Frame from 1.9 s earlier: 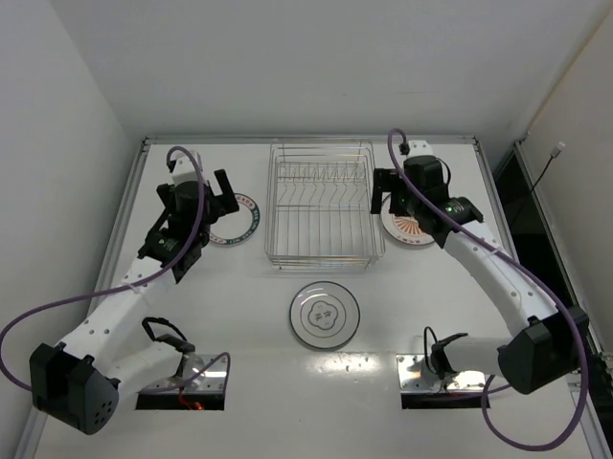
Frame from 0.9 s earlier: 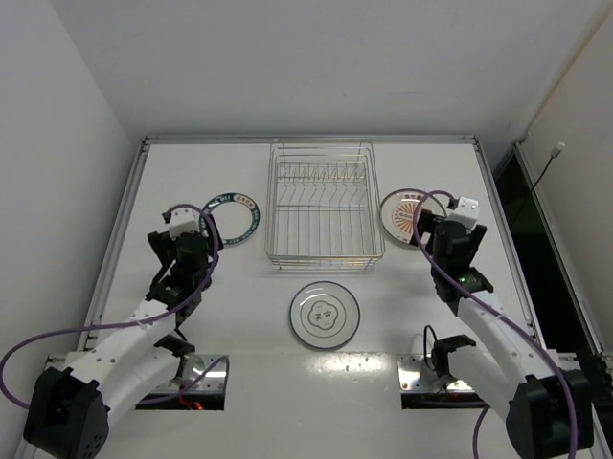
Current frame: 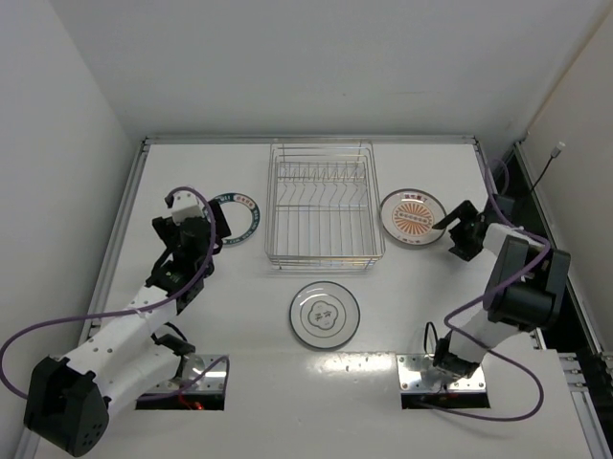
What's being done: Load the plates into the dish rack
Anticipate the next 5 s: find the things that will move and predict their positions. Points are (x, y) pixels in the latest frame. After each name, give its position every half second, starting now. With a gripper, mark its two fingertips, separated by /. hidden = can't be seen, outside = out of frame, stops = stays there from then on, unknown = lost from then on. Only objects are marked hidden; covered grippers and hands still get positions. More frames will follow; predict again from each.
plate with orange sunburst pattern: (413, 217) (408, 213) (418, 202) (397, 164) (379, 153) (364, 167) (360, 172) stops
white plate with thin dark rim: (325, 315) (325, 315) (325, 315) (325, 315) (325, 315) (325, 315) (325, 315) (325, 315) (325, 315) (322, 315) (312, 313)
robot's left gripper: (181, 224)/(215, 213) (179, 223)/(214, 211) (178, 225)/(212, 212) (176, 226)/(210, 213) (175, 227)/(210, 214) (175, 226)/(209, 213) (174, 227)/(208, 213) (166, 224)/(200, 208) stops
robot's right gripper: (436, 227)/(450, 246) (428, 227)/(431, 232) (448, 209)/(448, 209) (429, 152)/(429, 152) (404, 154)/(404, 154) (376, 163)/(378, 163) (371, 180)/(389, 180) (366, 312)/(381, 321) (350, 317)/(367, 332) (346, 324)/(354, 328) (344, 325)/(345, 326)

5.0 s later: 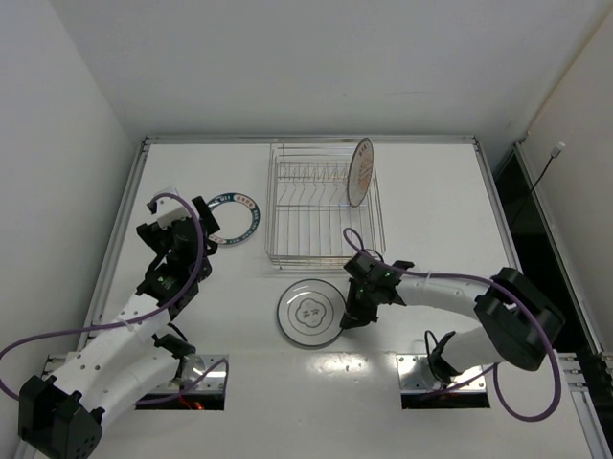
white plate with thin dark rim: (311, 313) (307, 322) (313, 322) (340, 291) (354, 319) (355, 321) (341, 311) (350, 299) (371, 195) (361, 154) (354, 162)
robot's left gripper: (164, 226)/(199, 209) (164, 226)/(198, 209) (162, 227)/(197, 209) (162, 227)/(196, 209) (162, 227)/(196, 209) (189, 215)/(225, 205) (192, 217)/(228, 208) (186, 219)/(222, 209) (176, 220)/(211, 206) stops
robot's right gripper: (343, 325)/(344, 325) (338, 326)/(338, 326) (338, 310)/(338, 310) (346, 259)/(346, 259) (361, 282)/(364, 282) (374, 315)/(392, 331) (369, 318)/(369, 318) (376, 301)/(376, 301) (405, 200)/(405, 200) (376, 142)/(376, 142) (363, 157)/(363, 157)

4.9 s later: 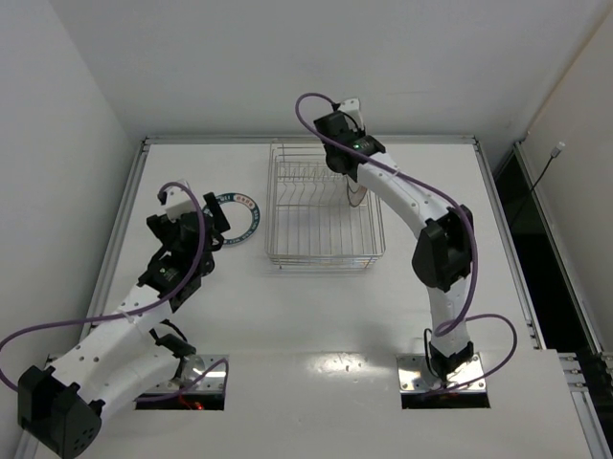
white plate with thin dark rim: (354, 160) (351, 174) stops
plate with teal lettered rim: (230, 219) (230, 219) (230, 219) (230, 219) (226, 214) (230, 193) (250, 174) (256, 166) (258, 171) (265, 174) (297, 172)
robot's left gripper: (177, 222)/(212, 208) (181, 229)/(215, 215) (168, 238)/(192, 217) (205, 243)/(216, 224) (214, 231)/(214, 231) (184, 175)/(184, 175) (221, 185)/(221, 185) (226, 184)/(226, 184) (224, 185)/(224, 185) (229, 186)/(229, 186) (222, 214)/(235, 198)
robot's right gripper: (365, 153)/(365, 153) (355, 184)/(366, 185) (369, 163)/(387, 168) (385, 167)/(400, 173) (394, 169)/(407, 176) (354, 145)/(368, 150) (297, 172)/(297, 184) (295, 161)/(295, 166) (307, 163)/(307, 167) (293, 165)/(294, 167) (334, 164)/(334, 165)

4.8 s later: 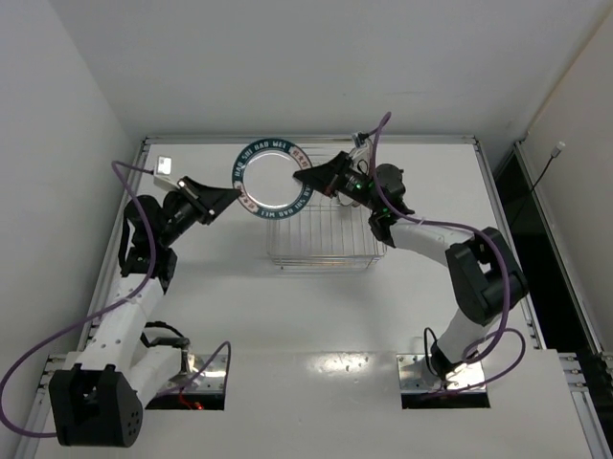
plate with teal lettered rim: (273, 179) (320, 166) (348, 162) (340, 173) stops
robot's left gripper: (238, 190)/(238, 189) (196, 213)/(219, 200) (183, 226)/(212, 214) (183, 227)/(213, 215) (186, 228)/(215, 216) (193, 229)/(222, 221) (195, 226)/(227, 221) (193, 226)/(226, 222) stops
robot's right gripper: (296, 172)/(296, 172) (370, 127)/(371, 127) (358, 158)/(358, 158) (346, 160)/(350, 160) (342, 170)/(377, 163) (369, 232)/(404, 224) (384, 235)/(421, 229) (402, 244)/(438, 245) (416, 231)/(450, 230) (417, 233)/(451, 233) (417, 222)/(451, 221)

